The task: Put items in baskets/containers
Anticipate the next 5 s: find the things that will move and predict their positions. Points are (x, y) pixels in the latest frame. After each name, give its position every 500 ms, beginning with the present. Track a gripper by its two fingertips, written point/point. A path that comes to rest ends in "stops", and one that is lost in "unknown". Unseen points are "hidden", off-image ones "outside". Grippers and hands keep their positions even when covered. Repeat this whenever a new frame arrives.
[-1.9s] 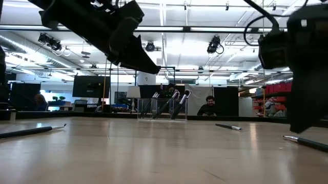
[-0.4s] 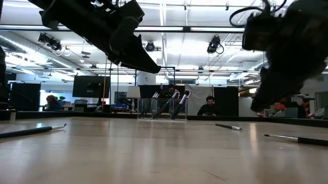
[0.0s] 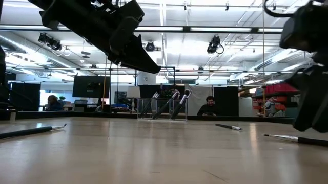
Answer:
long black makeup brush: (311, 141) (311, 140) (302, 139) (278, 135) (253, 132) (245, 131) (245, 131) (249, 130) (248, 107) hidden hidden
robot's left gripper: (156, 71)/(158, 70) (156, 71)/(158, 70) (156, 71)/(158, 70) (156, 71)/(158, 70) (156, 71)/(158, 70) (156, 71)/(158, 70) (156, 71)/(158, 70) (156, 71)/(158, 70) (160, 69)/(161, 67) outside outside
robot's right gripper: (316, 125)/(297, 126) (308, 152)/(292, 144) (276, 151)/(269, 147) (250, 141)/(249, 140) (214, 126)/(214, 126) (228, 121)/(227, 120) (241, 142)/(239, 140) (239, 141)/(238, 141) (224, 89)/(224, 89) outside outside

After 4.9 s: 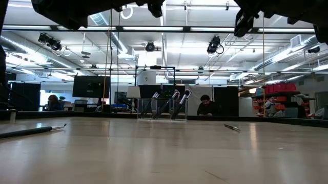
long black makeup brush: hidden hidden hidden hidden hidden (160, 78) (161, 85) (161, 97) (163, 100) (164, 102) (166, 104)
robot's left gripper: outside outside outside outside (170, 50)/(170, 49) (163, 68)/(163, 68) (168, 81)/(169, 80) (165, 88)/(166, 88) (163, 90)/(167, 90) (161, 68)/(164, 68) (158, 75)/(159, 74)
robot's right gripper: outside outside outside (214, 6)/(212, 11) (218, 40)/(218, 45) (215, 48)/(215, 53) (215, 46)/(215, 51) (215, 46)/(215, 51) (215, 46)/(215, 51) (221, 65)/(221, 71) (256, 105)/(237, 107)

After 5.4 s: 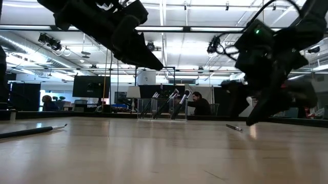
black brush with silver ferrule: (234, 127) (226, 127) (224, 126) (213, 111) (207, 53) (213, 25) (214, 19) (212, 28) (196, 53) (180, 79) (178, 91)
robot's left gripper: (160, 68)/(161, 67) (161, 69)/(163, 68) (159, 65)/(160, 63) (156, 65)/(156, 63) (165, 64)/(166, 62) (201, 31)/(202, 24) (216, 7)/outside (217, 16)/(217, 15) (183, 66)/(184, 66) (177, 73)/(178, 72) (180, 93)/(180, 92)
robot's right gripper: (249, 122)/(230, 118) (229, 134)/(221, 131) (208, 136)/(207, 136) (197, 124)/(197, 124) (183, 52)/(183, 52) outside outside outside (227, 8)/(226, 10) (227, 15)/(226, 18) (227, 16)/(225, 18)

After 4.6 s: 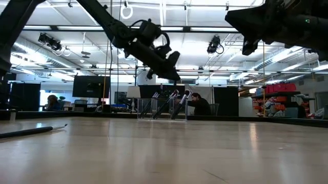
black brush with silver ferrule: (177, 84) (178, 93) (179, 102) (182, 103) stops
fine-tipped black brush: (28, 132) (28, 132) (28, 132) (28, 132) (28, 132) (28, 132) (24, 132) (26, 131) (50, 127) (94, 126) (111, 126)
robot's left gripper: (179, 78)/(180, 77) (179, 95)/(180, 95) (177, 96)/(180, 95) (175, 70)/(178, 68) (135, 57)/(136, 57) (82, 73)/(80, 65) (40, 122)/(41, 123) (50, 130)/(53, 133) (78, 124)/(79, 124) (138, 123)/(138, 123) (134, 125)/(138, 127)
robot's right gripper: (227, 16)/(225, 18) (227, 16)/(225, 18) (227, 17)/(225, 19) (226, 20)/(225, 23) (226, 27)/(224, 29) stops

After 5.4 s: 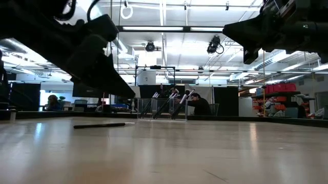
fine-tipped black brush: (105, 125) (109, 126) (122, 116) (135, 106) (146, 88) (157, 68) (169, 60) (182, 61) (174, 69) (179, 83) (170, 102)
robot's left gripper: (130, 97)/(133, 97) (113, 119)/(118, 120) (108, 136)/(110, 137) (129, 124)/(129, 124) (174, 60)/(174, 59) (174, 55)/(174, 54) (174, 55)/(175, 53) (149, 102)/(155, 101) (151, 101)/(157, 99) stops
robot's right gripper: (224, 29)/(223, 32) (224, 30)/(223, 33) (224, 31)/(223, 34) (223, 44)/(222, 47) (188, 85)/(185, 92) (181, 46)/(179, 53) (180, 47)/(180, 48) (188, 50)/(188, 50) (176, 58)/(176, 59) (180, 75)/(180, 75) (176, 91)/(176, 91)

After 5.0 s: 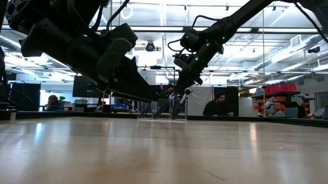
robot's left gripper: (151, 100)/(157, 98) (151, 100)/(157, 98) (151, 100)/(157, 98) (150, 100)/(156, 97) (150, 98)/(156, 96) (151, 98)/(157, 96) (151, 98)/(157, 96) (151, 99)/(157, 96) (154, 96)/(161, 92) (167, 40)/(167, 39) (114, 41)/(114, 41)
robot's right gripper: (176, 91)/(176, 91) (176, 92)/(179, 94) (178, 76)/(181, 78) (181, 64)/(181, 65) (241, 38)/(241, 39) (270, 30)/(270, 30) (267, 44)/(266, 45) (270, 41)/(269, 42) stops

